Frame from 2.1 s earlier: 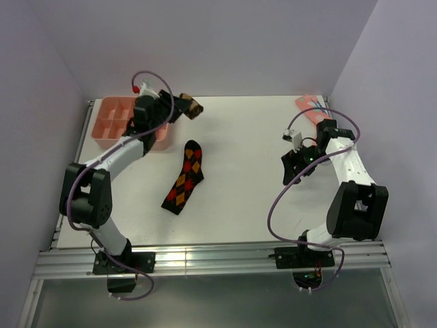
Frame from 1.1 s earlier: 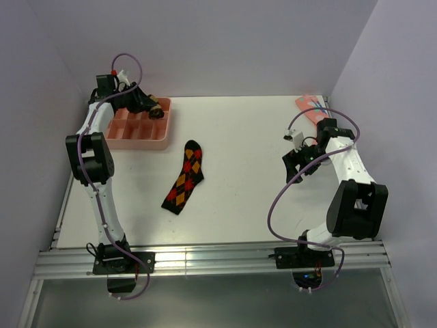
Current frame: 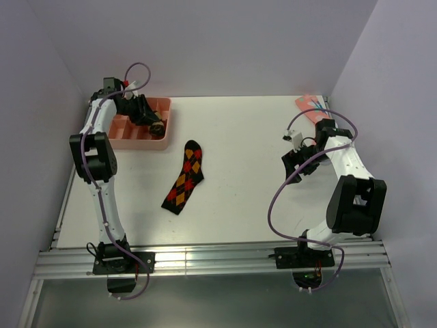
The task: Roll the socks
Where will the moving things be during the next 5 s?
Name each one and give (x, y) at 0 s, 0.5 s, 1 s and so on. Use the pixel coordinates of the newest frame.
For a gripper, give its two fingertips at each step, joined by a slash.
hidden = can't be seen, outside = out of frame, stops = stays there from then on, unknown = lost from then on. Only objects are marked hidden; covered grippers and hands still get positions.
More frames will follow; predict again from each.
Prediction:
robot's left gripper: (155, 123)/(159, 121) (158, 129)/(163, 127) (159, 132)/(165, 131) (159, 133)/(165, 133) (159, 128)/(172, 127) (159, 127)/(172, 126) (153, 125)/(167, 124) (148, 120)/(162, 119) (157, 128)/(170, 125) (168, 178)/(179, 174) (189, 162)/(200, 157)
robot's right gripper: (287, 182)/(298, 173) (287, 182)/(298, 173) (287, 182)/(298, 173) (286, 185)/(298, 175) (286, 185)/(298, 175) (286, 185)/(298, 175) (286, 185)/(298, 175) (286, 185)/(298, 175) (286, 183)/(298, 173) (281, 181)/(292, 170) (277, 179)/(288, 168)

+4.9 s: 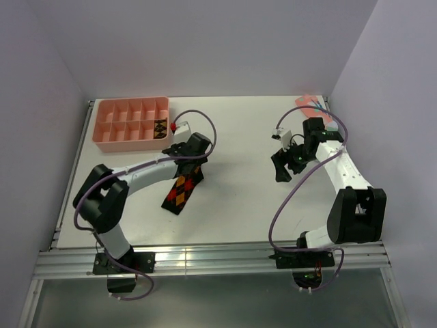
black, red and orange argyle sock: (186, 178) (186, 178) (211, 177) (222, 182) stops
robot's left gripper: (188, 160)/(199, 156) (190, 171)/(196, 169) (215, 173)/(219, 170) (229, 176)/(237, 170) (205, 169)/(215, 160) (158, 181)/(166, 170) (139, 171)/(148, 160) (132, 165)/(141, 154) stops
robot's right gripper: (277, 180)/(288, 169) (277, 179)/(289, 167) (278, 180)/(290, 168) (277, 179)/(289, 168) (258, 180)/(268, 166) (224, 201)/(231, 188) (201, 210)/(207, 200) (198, 213)/(203, 205) (200, 211)/(204, 204) (200, 215)/(204, 208) (202, 214)/(205, 208)

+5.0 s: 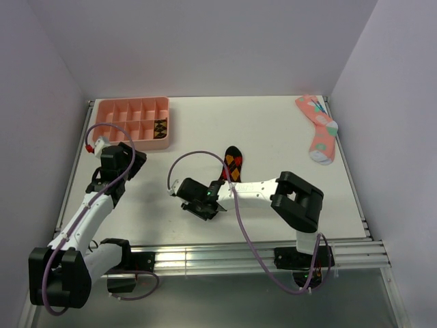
black, red and orange argyle sock: (223, 183) (225, 182) (227, 181) (228, 184) (228, 185) (229, 185) (229, 185) (229, 184) (230, 184) (231, 182) (231, 180)
robot's left gripper: (135, 164)/(143, 154) (134, 162)/(142, 153) (154, 167)/(163, 161) (187, 180)/(197, 181) (203, 194)/(212, 199) (207, 206)/(214, 211) (215, 206)/(221, 213) (218, 210)/(222, 215) (220, 212)/(221, 213) (224, 209)/(224, 209) (223, 207)/(223, 207)
robot's right gripper: (202, 214)/(205, 208) (207, 209)/(207, 209) (212, 210)/(213, 210) (218, 218)/(219, 217) (220, 217)/(220, 217) (221, 215)/(221, 215) (221, 215)/(221, 215) (222, 214)/(222, 214) (222, 214)/(223, 214) (223, 210)/(227, 209) (232, 184)/(237, 182)

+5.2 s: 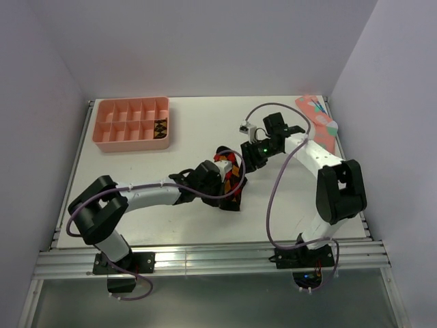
robot's left gripper: (225, 203)/(225, 203) (230, 207)/(230, 207) (234, 210)/(234, 210) (234, 210)/(234, 210) (233, 211)/(233, 211) (232, 211)/(232, 211) (231, 211)/(231, 211) (231, 210)/(231, 210) (231, 209)/(231, 209) (232, 208)/(232, 208) (234, 203)/(234, 203)
robot's right gripper: (239, 173)/(243, 171) (253, 166)/(257, 163) (254, 180)/(256, 175) (250, 196)/(251, 189) (242, 213)/(242, 205) (240, 220)/(239, 215) (238, 217)/(238, 212) (239, 217)/(239, 212) (241, 218)/(240, 210) (240, 214)/(240, 212) (245, 211)/(245, 209)

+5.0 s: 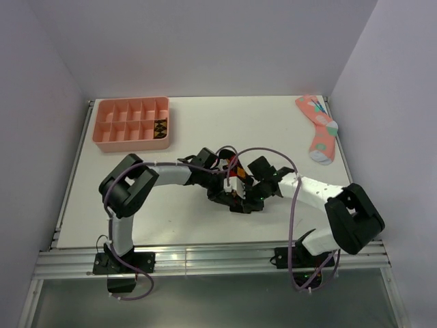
black, red and orange argyle sock: (238, 181) (241, 182) (250, 191) (251, 190) (251, 189) (251, 189) (252, 189) (254, 188) (252, 188) stops
robot's left gripper: (234, 205)/(234, 204) (238, 202)/(238, 202) (230, 191)/(235, 192) (241, 205)/(247, 210) (248, 211)/(253, 218) (251, 211)/(255, 217) (259, 214)/(259, 214) (259, 213)/(259, 213) (253, 213)/(253, 213) stops
robot's right gripper: (245, 211)/(245, 210) (250, 211)/(250, 210) (257, 219)/(257, 218) (257, 216)/(257, 216) (256, 215)/(256, 215) (256, 215)/(256, 215) (260, 215)/(261, 214) (258, 207)/(262, 203) (262, 182)/(269, 179) (265, 187)/(272, 184) (275, 173)/(282, 172)

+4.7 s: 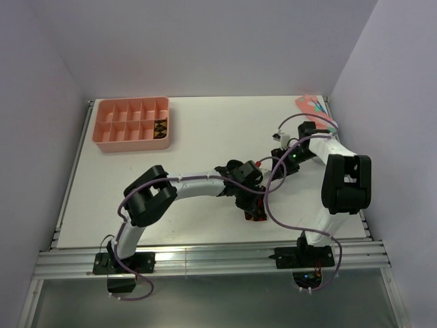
robot's left gripper: (256, 215)/(256, 215) (254, 214)/(254, 214) (254, 214)/(254, 214) (253, 214)/(253, 214) (252, 214)/(252, 214) (252, 214)/(252, 214) (251, 212)/(253, 211) (253, 205)/(256, 205) (249, 193)/(252, 193) (237, 190)/(241, 190) (235, 190)/(238, 192)
robot's right gripper: (270, 179)/(277, 178) (275, 175)/(281, 173) (268, 200)/(271, 192) (261, 216)/(261, 207) (256, 221)/(255, 213) (255, 218)/(255, 215) (256, 217)/(256, 214) (259, 213)/(259, 211) (257, 213)/(256, 211) (255, 210)/(254, 209) (258, 211)/(258, 210)

